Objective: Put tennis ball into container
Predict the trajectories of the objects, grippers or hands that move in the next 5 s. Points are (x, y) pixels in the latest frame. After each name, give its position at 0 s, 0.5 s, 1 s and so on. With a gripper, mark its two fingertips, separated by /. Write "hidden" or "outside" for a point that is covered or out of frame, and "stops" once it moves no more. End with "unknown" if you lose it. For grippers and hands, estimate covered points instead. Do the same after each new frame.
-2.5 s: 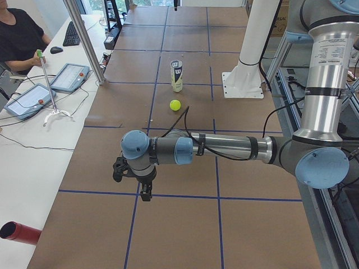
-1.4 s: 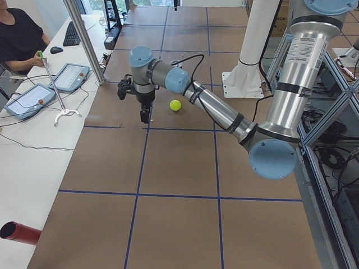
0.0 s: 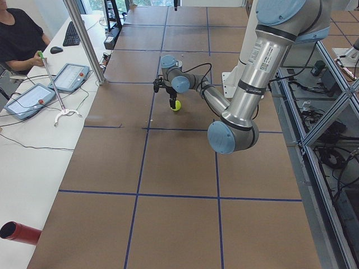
yellow tennis ball: (175, 105) (175, 105) (175, 105) (175, 104) (176, 102) (177, 99) (173, 81) (170, 63) (173, 55) (176, 58) (176, 61)
black robot gripper: (173, 109)/(174, 106) (172, 111)/(174, 106) (171, 112)/(173, 106) (171, 111)/(174, 105) (173, 108)/(175, 103) (174, 104)/(176, 100) (170, 86)/(171, 81) (167, 68)/(168, 63) (170, 60)/(171, 56) (174, 63)/(174, 58) (174, 63)/(175, 59)

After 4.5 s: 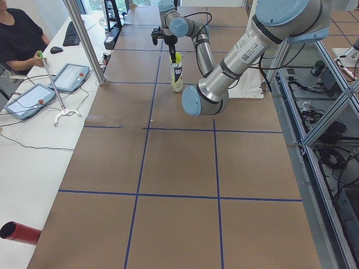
yellow tennis ball: (176, 58) (176, 61) (176, 64) stops
black robot gripper: (174, 63)/(174, 58) (174, 63)/(175, 59) (175, 63)/(175, 59) (172, 66)/(173, 62) (160, 81)/(162, 79) (134, 117)/(138, 120) (135, 186)/(139, 184) (140, 204)/(144, 201) (146, 208)/(150, 204) (152, 212)/(155, 208) (154, 213)/(157, 209)

